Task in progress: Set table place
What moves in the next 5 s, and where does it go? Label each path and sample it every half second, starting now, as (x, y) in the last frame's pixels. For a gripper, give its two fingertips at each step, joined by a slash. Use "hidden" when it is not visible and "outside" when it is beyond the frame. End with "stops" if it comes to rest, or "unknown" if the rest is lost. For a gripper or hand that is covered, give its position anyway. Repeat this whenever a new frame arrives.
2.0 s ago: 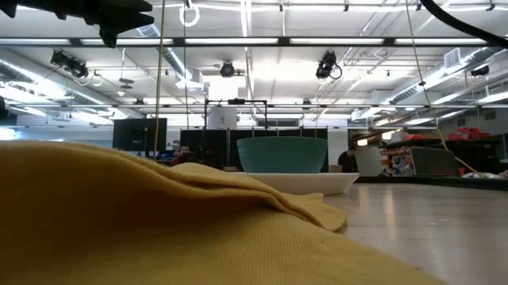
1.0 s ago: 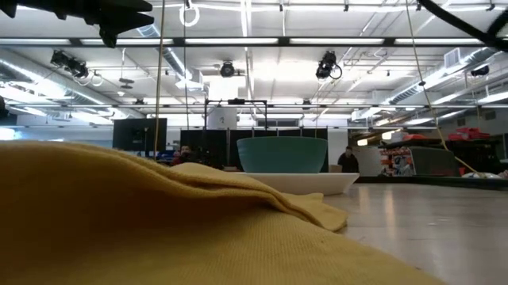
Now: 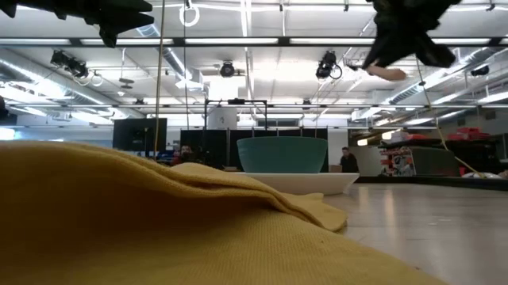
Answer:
fork with peach handle: (378, 72) (354, 55) (383, 135) (383, 165) (381, 180) (381, 182) (380, 186) stops
robot's right gripper: (368, 71)/(371, 74) (349, 51)/(352, 53) (379, 132)/(382, 133) (377, 163)/(381, 165) (375, 183)/(380, 184) (375, 183)/(379, 184) (373, 182)/(381, 184) (372, 182)/(382, 184) (374, 182)/(385, 185) (359, 166)/(369, 170) (365, 169)/(373, 172)

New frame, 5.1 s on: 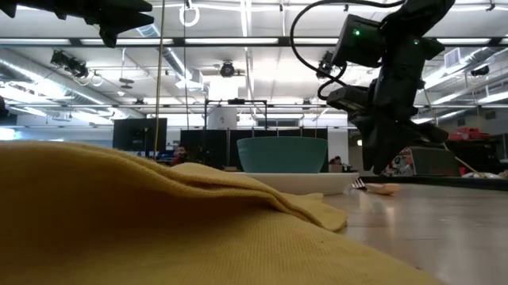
fork with peach handle: (377, 188) (384, 188) (391, 188) (393, 188) (393, 188) (392, 188) (388, 188) (385, 188) (382, 188) (379, 188) (376, 188)
robot's right gripper: (368, 170)/(376, 173) (374, 188)/(382, 190) (368, 175)/(376, 178) (411, 171)/(419, 171) (419, 186)/(426, 185) (416, 194)/(423, 194) (414, 194)/(421, 194) (410, 194)/(418, 194) (402, 189)/(409, 190) (403, 189)/(411, 189) (410, 170)/(418, 172)

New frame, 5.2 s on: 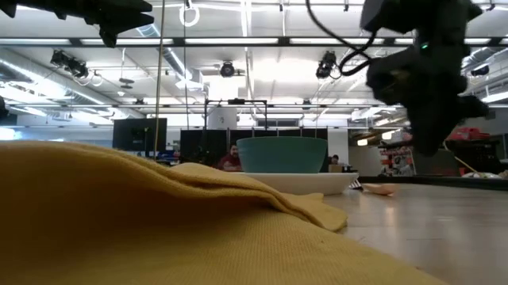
robot's left gripper: (154, 21)/(152, 10) (154, 21)/(152, 10) (155, 19)/(153, 7) (156, 3)/outside (155, 4)/outside (157, 4)/outside (129, 43)/(124, 21) (28, 129)/(38, 116) outside outside outside
robot's right gripper: (420, 153)/(427, 156) outside outside (472, 115)/(474, 119) outside outside outside outside outside stops

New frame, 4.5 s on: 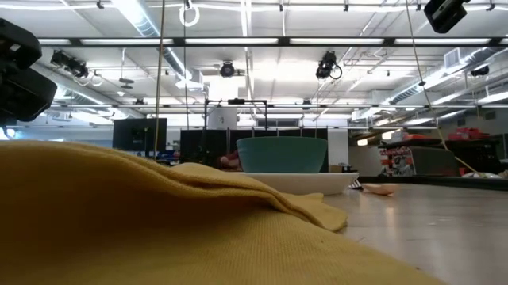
spoon with green handle: hidden hidden hidden hidden hidden hidden hidden hidden (176, 40) (214, 61) (261, 88)
robot's left gripper: outside outside outside outside outside outside outside (84, 160)/(84, 160) (163, 67)/(163, 67) (221, 14)/(221, 14) (283, 53)/(283, 53)

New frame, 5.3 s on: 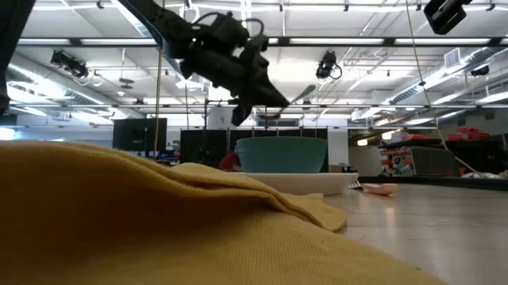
spoon with green handle: (289, 104) (296, 116) (301, 124) (303, 130) (303, 139) (301, 145) (299, 148) stops
robot's left gripper: (286, 102)/(286, 102) (291, 116)/(291, 116) (297, 130)/(297, 130) (298, 131)/(298, 131) (297, 142)/(297, 142) (293, 147)/(293, 147) (293, 148)/(294, 147) (293, 149)/(296, 143) (304, 127)/(306, 119) (254, 108)/(257, 103) (213, 149)/(216, 148)

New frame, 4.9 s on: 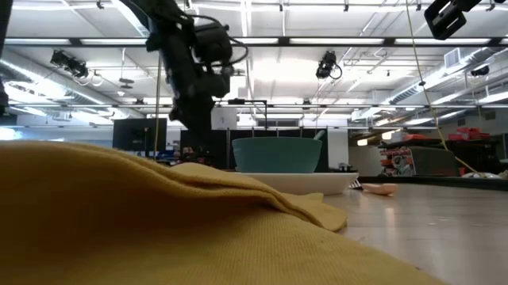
robot's left gripper: (207, 142)/(209, 141) (233, 151)/(235, 150) (239, 149)/(241, 147) (236, 142)/(239, 140) (235, 57)/(237, 52) (226, 6)/outside outside outside outside outside outside
robot's right gripper: outside outside outside outside outside outside (365, 18)/(361, 25) (364, 8)/(362, 14) outside outside (397, 30)/(393, 36)

